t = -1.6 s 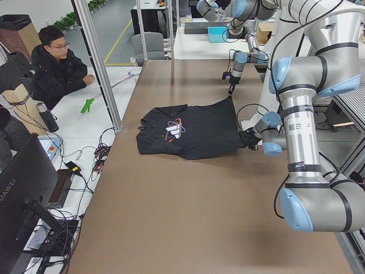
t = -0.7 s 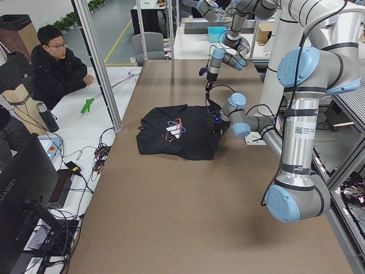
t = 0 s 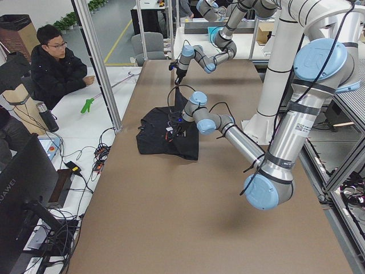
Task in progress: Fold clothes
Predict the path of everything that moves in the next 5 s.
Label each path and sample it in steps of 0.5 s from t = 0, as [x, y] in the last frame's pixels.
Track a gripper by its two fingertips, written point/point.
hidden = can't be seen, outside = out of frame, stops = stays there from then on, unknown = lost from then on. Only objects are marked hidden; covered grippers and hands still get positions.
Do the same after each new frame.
left gripper: [171, 140]/[169, 139] [166, 142]/[164, 141] [161, 143]/[159, 142] [156, 146]/[154, 144] [152, 151]/[150, 149] [148, 157]/[145, 154] [146, 159]/[143, 155] stops
right gripper: [176, 86]/[177, 87] [170, 89]/[171, 89] [164, 91]/[166, 92] [160, 93]/[161, 94] [158, 94]/[159, 95] [156, 94]/[157, 96] [162, 96]/[164, 99] [176, 100]/[179, 103] [186, 103]/[189, 105] [188, 105]/[190, 106] [192, 105]/[194, 106]

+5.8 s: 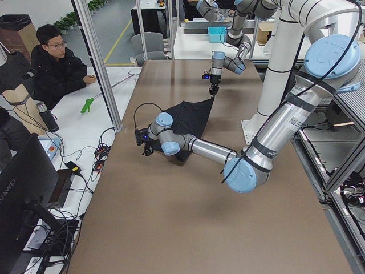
black printed T-shirt: [182, 127] [197, 125] [203, 124] [208, 123] [208, 123] [208, 123] [208, 123] [208, 123] [208, 123] [207, 123] [202, 125]
left gripper: [146, 156]/[142, 154] [148, 157]/[144, 155] [161, 152]/[157, 150] [175, 148]/[170, 146] [191, 149]/[187, 146] [198, 152]/[194, 149] [206, 156]/[201, 153] [208, 156]/[204, 153] [207, 154]/[204, 152] [206, 152]/[204, 151] [184, 150]/[183, 149]
right gripper: [212, 97]/[214, 97] [227, 95]/[229, 94] [231, 95]/[234, 94] [233, 95]/[237, 93] [229, 97]/[233, 95] [225, 97]/[230, 96] [222, 98]/[227, 97] [221, 98]/[226, 97] [220, 98]/[226, 97] [220, 98]/[225, 97] [217, 98]/[222, 97]

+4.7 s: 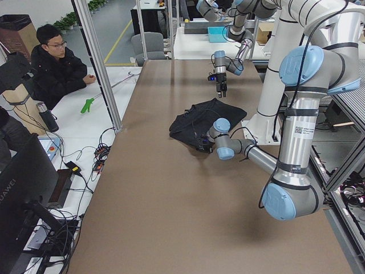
black printed T-shirt: [207, 123] [200, 126] [187, 129] [179, 130] [179, 131] [179, 131] [179, 131] [179, 131] [179, 131] [179, 131] [182, 129]
left gripper: [206, 152]/[204, 151] [174, 149]/[173, 148] [149, 136]/[147, 134] [143, 130]/[139, 127] [148, 136]/[144, 132] [156, 145]/[151, 141] [157, 148]/[153, 146] [159, 151]/[155, 150] [161, 153]/[156, 152] [162, 155]/[158, 153] [164, 155]/[159, 153]
right gripper: [220, 98]/[225, 97] [215, 98]/[220, 97] [208, 97]/[213, 97] [203, 98]/[208, 99] [205, 105]/[209, 107] [212, 115]/[214, 118] [212, 118]/[215, 120] [213, 120]/[216, 123] [212, 120]/[215, 122] [211, 119]/[214, 121] [211, 117]/[215, 119]

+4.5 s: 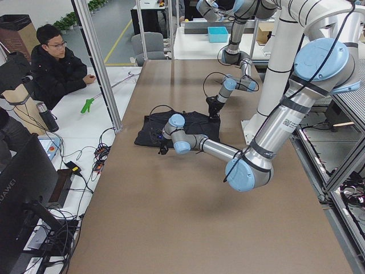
black printed T-shirt: [179, 131] [182, 129] [186, 128] [189, 127] [189, 126] stops
left gripper: [163, 155]/[158, 154] [164, 155]/[159, 153] [165, 155]/[161, 153] [167, 155]/[162, 153] [169, 157]/[164, 155] [170, 158]/[165, 156] [170, 158]/[165, 157] [170, 158]/[164, 156] [170, 156]/[165, 154] [171, 151]/[166, 149] [173, 148]/[168, 146]
right gripper: [210, 119]/[214, 121] [211, 117]/[215, 118] [212, 114]/[216, 116] [210, 112]/[214, 114] [196, 114]/[200, 116] [191, 116]/[195, 118] [189, 115]/[193, 117] [187, 112]/[190, 114] [190, 109]/[193, 111] [202, 109]/[205, 111] [211, 110]/[214, 112]

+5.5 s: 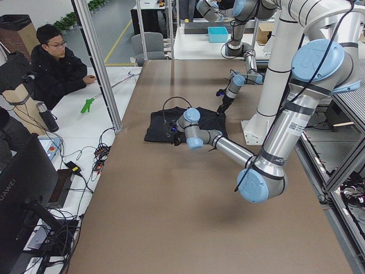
left gripper: [176, 146]/[171, 143] [179, 144]/[175, 141] [183, 142]/[179, 140] [186, 141]/[182, 139] [199, 143]/[195, 140] [217, 146]/[213, 143] [234, 149]/[230, 145] [232, 143]/[230, 140] [222, 136]/[221, 135] [206, 130]/[204, 129] [190, 125]/[188, 123]
right gripper: [217, 113]/[220, 115] [219, 112]/[221, 115] [219, 110]/[221, 112] [219, 108]/[221, 109] [220, 107]/[222, 108] [221, 107]/[223, 108] [222, 107]/[224, 108] [222, 106]/[224, 107] [215, 104]/[217, 106] [204, 102]/[205, 104] [192, 100]/[194, 101]

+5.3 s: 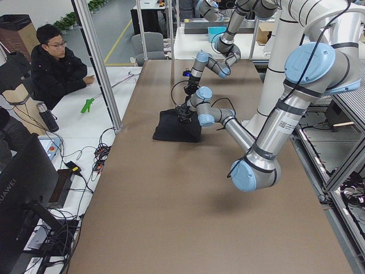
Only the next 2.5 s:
left gripper: [181, 122]/[180, 120] [166, 128]/[163, 127] [151, 137]/[147, 135] [145, 163]/[141, 161] [138, 189]/[134, 187] [133, 209]/[129, 207]
right gripper: [186, 99]/[188, 100] [170, 100]/[172, 102] [155, 100]/[157, 102] [157, 86]/[160, 87] [160, 73]/[163, 72] [162, 62]/[165, 61]

